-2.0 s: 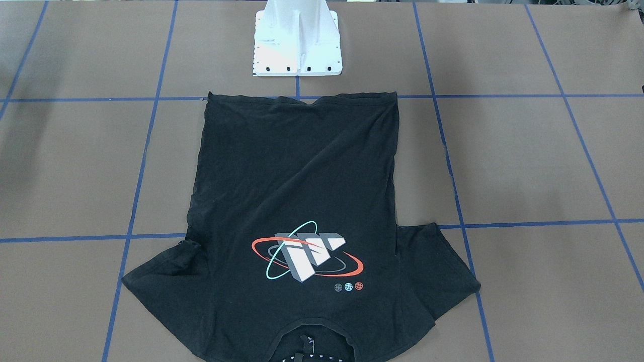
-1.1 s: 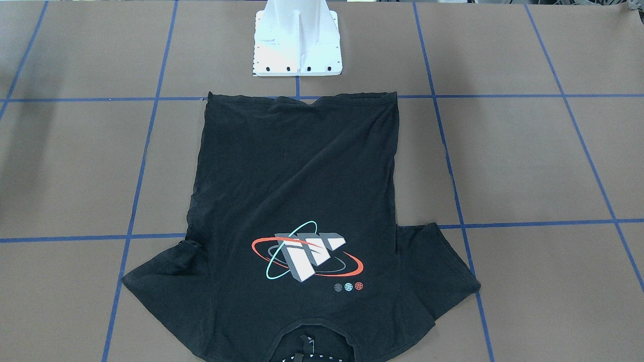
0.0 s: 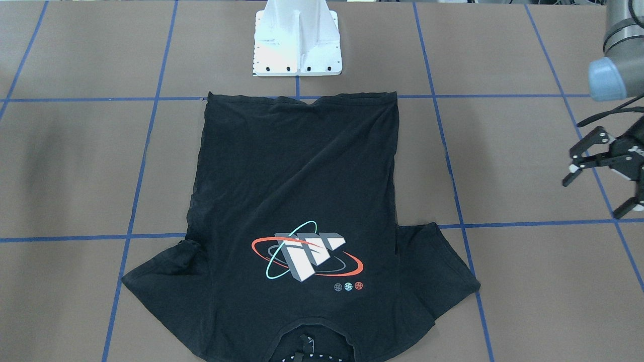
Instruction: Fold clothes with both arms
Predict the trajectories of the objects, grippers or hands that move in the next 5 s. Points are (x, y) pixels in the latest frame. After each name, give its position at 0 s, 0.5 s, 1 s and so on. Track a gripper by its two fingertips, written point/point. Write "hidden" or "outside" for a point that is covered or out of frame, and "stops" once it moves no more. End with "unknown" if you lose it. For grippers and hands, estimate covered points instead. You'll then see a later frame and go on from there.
robot's left gripper: (619, 215)/(570, 186) (566, 222)/(522, 194) (563, 222)/(519, 194) stops
robot's right gripper: outside (84, 252)/(38, 256) (124, 277)/(86, 278) (142, 285)/(110, 284) (147, 284)/(119, 283) (148, 283)/(125, 282) (137, 284)/(136, 284) (149, 289)/(147, 289) (185, 292)/(184, 291) (217, 294)/(215, 294) (232, 301)/(231, 300)

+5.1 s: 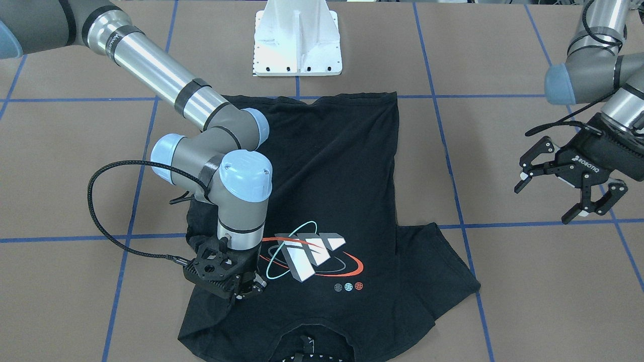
robot's left gripper: (561, 220)/(517, 192) (560, 222)/(516, 195) (534, 244)/(491, 229) (519, 273)/(479, 263) (498, 282)/(465, 278) (487, 286)/(466, 284) (483, 287)/(470, 286) (475, 287)/(475, 287) (461, 281)/(461, 281) (439, 266)/(439, 266) (384, 265)/(384, 265)
robot's right gripper: (234, 301)/(232, 300) (255, 305)/(227, 292) (236, 294)/(192, 280) (163, 265)/(116, 259) (97, 242)/(47, 243) (88, 239)/(38, 240) stops

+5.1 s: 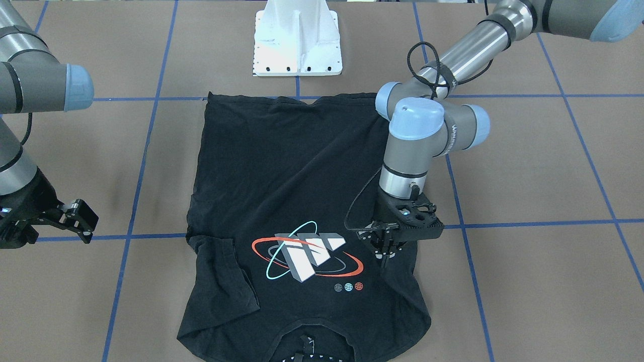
robot's left gripper: (379, 266)/(378, 266) (357, 270)/(357, 270) (358, 266)/(349, 265) (389, 231)/(349, 221) (399, 177)/(362, 162) (424, 139)/(391, 125) (417, 113)/(390, 105) (401, 102)/(382, 97) (397, 102)/(387, 100) (390, 100)/(390, 99) (384, 92)/(384, 92)
robot's right gripper: (89, 239)/(38, 240) (89, 239)/(38, 240) (90, 239)/(39, 239) (120, 218)/(73, 218) (178, 155)/(140, 154) (207, 101)/(173, 100) (208, 89)/(174, 88) (207, 88)/(174, 87) (208, 88)/(174, 87) (205, 89)/(172, 88) (201, 91)/(168, 90)

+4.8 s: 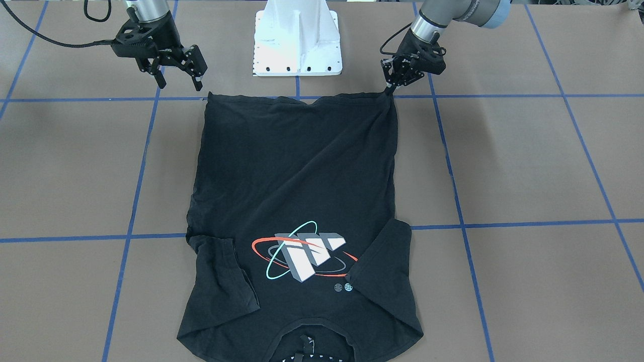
robot's right gripper: (199, 90)/(166, 88) (205, 97)/(174, 95) (218, 99)/(191, 96) (219, 97)/(200, 96) (218, 96)/(203, 95) (218, 94)/(204, 93) (215, 95)/(205, 94) (214, 96)/(204, 96) (217, 96)/(208, 96) (215, 98)/(209, 97) (209, 95)/(209, 95)

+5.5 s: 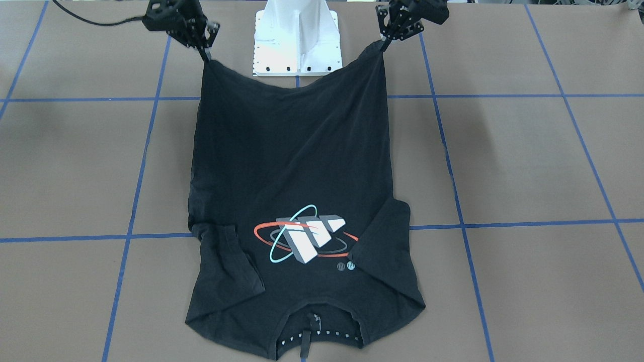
black printed T-shirt: (298, 212) (292, 166) (288, 140) (289, 157) (289, 174) (289, 187) (288, 189) (289, 191) stops
robot's left gripper: (380, 49)/(380, 49) outside (366, 9)/(366, 9) (364, 83)/(363, 83) (381, 135)/(381, 135) (399, 183)/(398, 183) (404, 215)/(403, 215) (410, 233)/(409, 233) (411, 236)/(411, 236) (413, 237)/(412, 237) (423, 235)/(402, 230)
robot's right gripper: (209, 58)/(208, 58) outside (202, 3)/(201, 3) (209, 70)/(208, 70) (184, 114)/(183, 114) (176, 149)/(175, 149) (178, 200)/(177, 199) (171, 221)/(170, 221) (169, 224)/(168, 224) (165, 226)/(164, 226) (172, 230)/(152, 224)

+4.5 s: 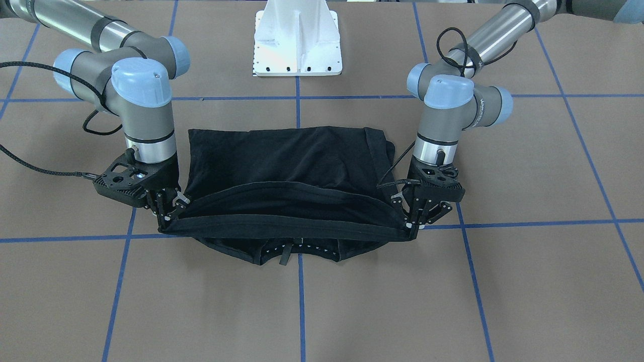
black printed T-shirt: (291, 194) (291, 195) (291, 195) (291, 195) (291, 195) (291, 195) (291, 194) (298, 199) (325, 218) (352, 236) (374, 252)
robot's left gripper: (413, 237)/(412, 237) (423, 235)/(402, 230) (443, 199)/(407, 186) (415, 160)/(383, 146) (390, 144)/(366, 135) (387, 142)/(367, 134) (374, 135)/(373, 134) (411, 158)/(410, 157) (473, 256)/(472, 256) (493, 316)/(487, 314) (520, 299)/(483, 283)
robot's right gripper: (165, 226)/(164, 226) (172, 230)/(152, 224) (178, 222)/(138, 212) (177, 217)/(137, 208) (177, 215)/(137, 207) (178, 215)/(137, 206) (178, 215)/(138, 206) (179, 215)/(139, 207) (181, 214)/(141, 206) (188, 212)/(147, 204) (226, 229)/(189, 219)

